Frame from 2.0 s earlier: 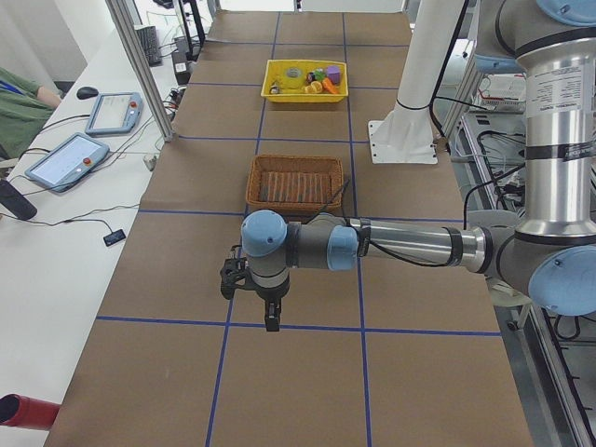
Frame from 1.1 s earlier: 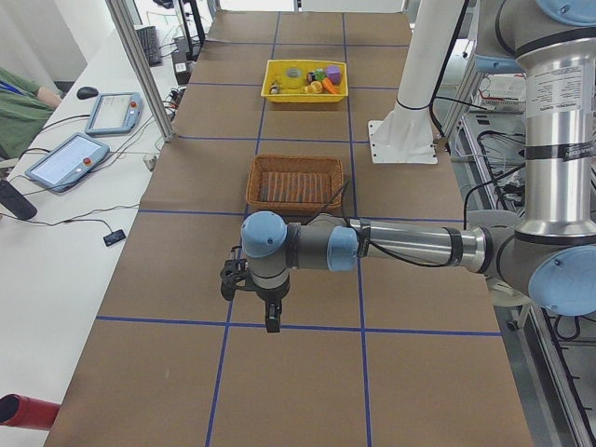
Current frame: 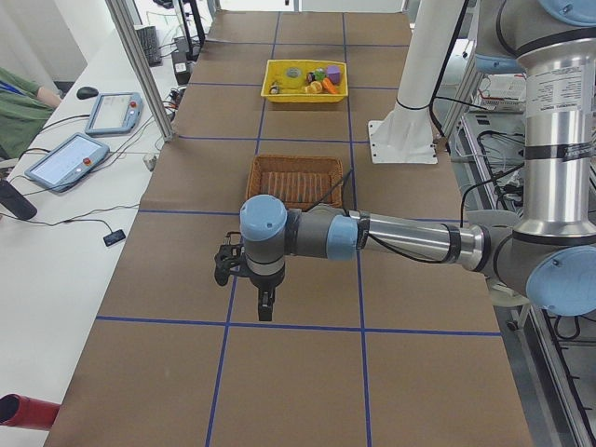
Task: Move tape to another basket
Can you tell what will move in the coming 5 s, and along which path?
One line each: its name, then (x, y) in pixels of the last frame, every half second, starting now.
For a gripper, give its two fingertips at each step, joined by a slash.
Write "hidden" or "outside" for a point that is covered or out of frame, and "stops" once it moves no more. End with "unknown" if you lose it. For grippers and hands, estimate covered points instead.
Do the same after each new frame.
robot's left gripper: (267, 315)/(271, 282) (260, 305)/(265, 273) (259, 305)/(264, 272) (259, 305)/(264, 272) (257, 304)/(264, 272) (257, 305)/(263, 272) (257, 305)/(264, 272) (257, 304)/(263, 272) (257, 304)/(263, 271) (257, 304)/(263, 272) (248, 296)/(256, 264)
robot's right gripper: (287, 7)/outside (270, 24)/(262, 16) (274, 48)/(263, 42) (279, 59)/(267, 54) (285, 68)/(274, 63) (285, 71)/(277, 68) (286, 71)/(278, 68) (287, 71)/(279, 68) (289, 74)/(282, 71) (288, 74)/(284, 73) (285, 65)/(282, 65)

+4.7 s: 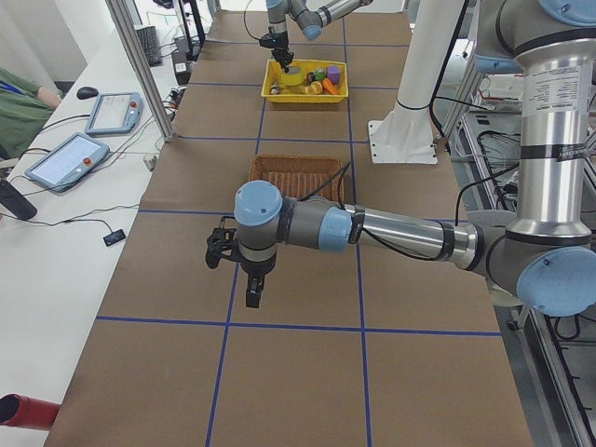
yellow tape roll: (292, 75) (286, 62) (284, 54) (293, 58) (302, 63) (310, 65) (316, 61) (322, 57) stops
robot's left gripper: (255, 302)/(261, 270) (241, 283)/(250, 252) (226, 232)/(234, 203) (234, 189)/(243, 160) (251, 152)/(258, 123) (268, 112)/(268, 82) (291, 84)/(286, 57) (307, 69)/(301, 44) (316, 66)/(309, 43) (319, 65)/(313, 43) (322, 63)/(317, 45)
robot's right gripper: (287, 73)/(284, 72) (283, 58)/(280, 58) (276, 49)/(274, 49) (282, 63)/(281, 64) (299, 78)/(298, 80) (304, 70)/(302, 73) (307, 65)/(306, 69) (316, 67)/(315, 71) stops

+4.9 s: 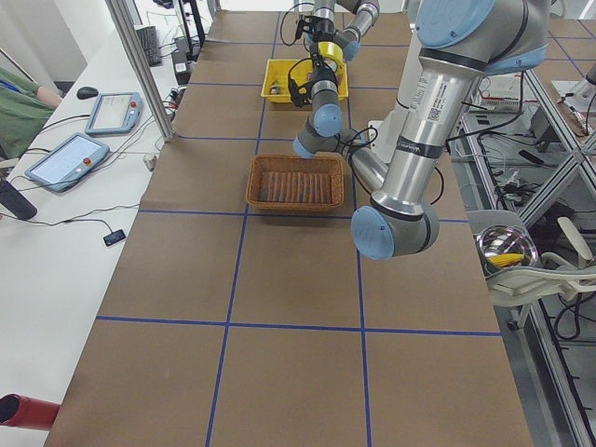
yellow tape roll: (327, 57) (328, 57) (328, 58) (326, 62) (305, 83) (289, 114) (274, 148) (283, 165) (295, 172) (302, 177) (308, 179)
robot's left gripper: (321, 64)/(316, 45) (323, 61)/(318, 45) (322, 55)/(321, 50) (323, 55)/(322, 50) (308, 72)/(307, 66) (276, 109)/(276, 102) (272, 141)/(273, 135) (284, 156)/(284, 150) (304, 159)/(305, 154) (310, 160)/(311, 155) (303, 167)/(305, 159)
robot's right gripper: (320, 68)/(319, 72) (320, 69)/(318, 73) (320, 65)/(317, 75) (321, 56)/(317, 74) (300, 47)/(294, 61) (263, 39)/(254, 40) (250, 30)/(241, 22) (259, 27)/(250, 17) (263, 26)/(255, 16) (268, 28)/(259, 19) (276, 29)/(269, 20)

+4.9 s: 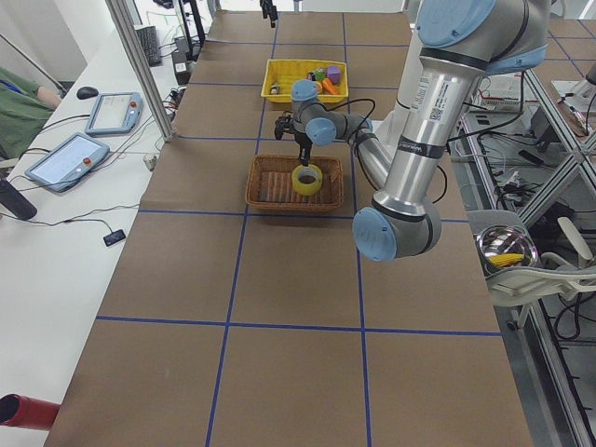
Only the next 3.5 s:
robot's left gripper: (306, 165)/(307, 160) (298, 168)/(303, 152) (289, 187)/(296, 169) (272, 234)/(280, 211) (267, 287)/(273, 257) (275, 327)/(278, 294) (277, 333)/(280, 299) (278, 334)/(281, 300)
robot's right gripper: (273, 29)/(266, 21) (283, 24)/(277, 16) (293, 19)/(286, 11) (293, 18)/(288, 12) (293, 15)/(289, 8) (291, 14)/(288, 7) stops

